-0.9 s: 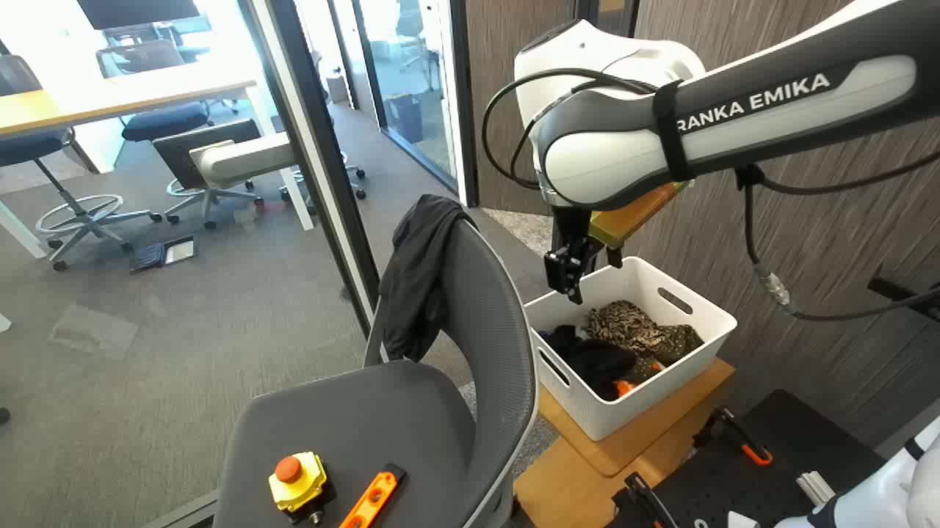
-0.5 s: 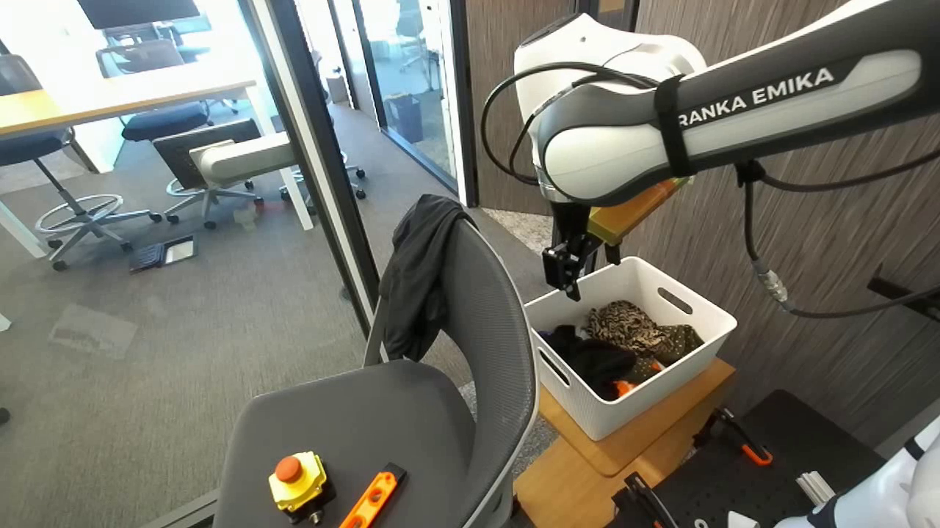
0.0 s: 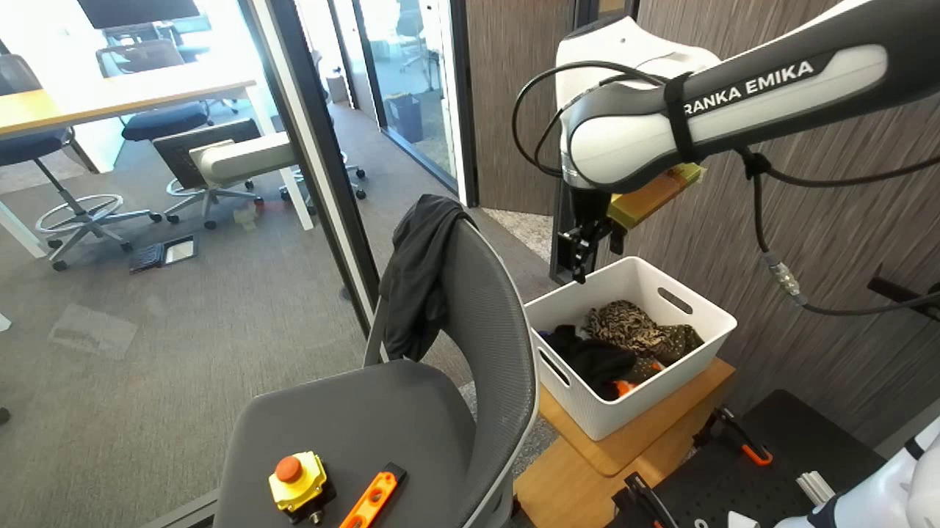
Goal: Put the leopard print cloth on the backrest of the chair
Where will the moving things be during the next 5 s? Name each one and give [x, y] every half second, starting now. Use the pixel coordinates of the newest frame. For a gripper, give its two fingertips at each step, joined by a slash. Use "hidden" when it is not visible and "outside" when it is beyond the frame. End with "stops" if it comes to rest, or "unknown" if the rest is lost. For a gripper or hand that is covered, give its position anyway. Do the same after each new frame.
leopard print cloth: [626, 329] [626, 329] [626, 329] [623, 326] [623, 326] [623, 326] [623, 327] [623, 327] [617, 322] [602, 315] [567, 298]
gripper: [615, 252]/[581, 280] [628, 260]/[599, 275] [618, 307]/[589, 311] [614, 297]/[584, 299] [626, 307]/[597, 312] [625, 315]/[597, 320] [619, 323]/[599, 327] [608, 331]/[604, 331] [599, 314]/[598, 314] [587, 270]/[586, 269] [567, 236]/[566, 235]

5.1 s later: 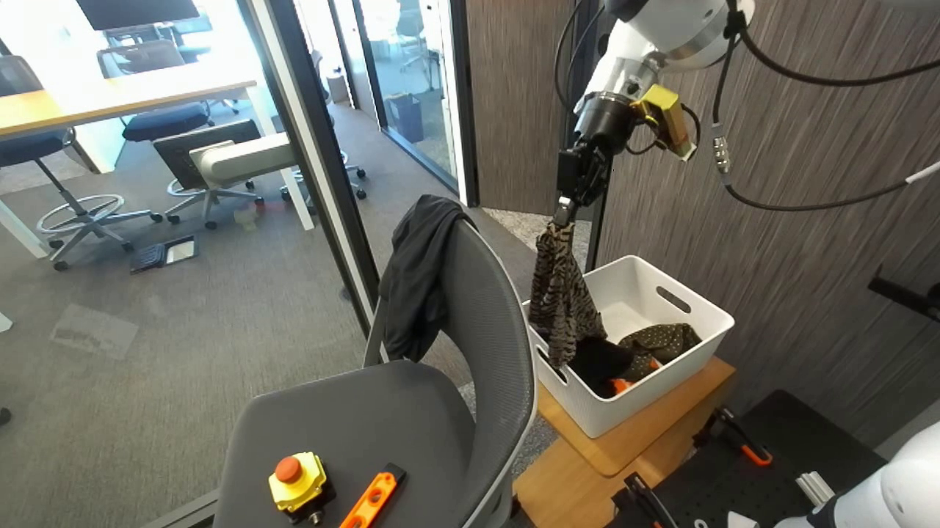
leopard print cloth: [562, 296] [534, 266] [506, 282] [494, 328] [492, 353] [507, 365] stops
gripper: [564, 230]/[563, 229] [537, 170]/[536, 170] [442, 204]/[440, 204] [372, 271]/[370, 272] [362, 306]/[361, 306] [358, 338]/[354, 340] [365, 322]/[326, 331] [406, 246]/[348, 258] [514, 165]/[459, 169] [639, 171]/[583, 171] [748, 237]/[692, 243]

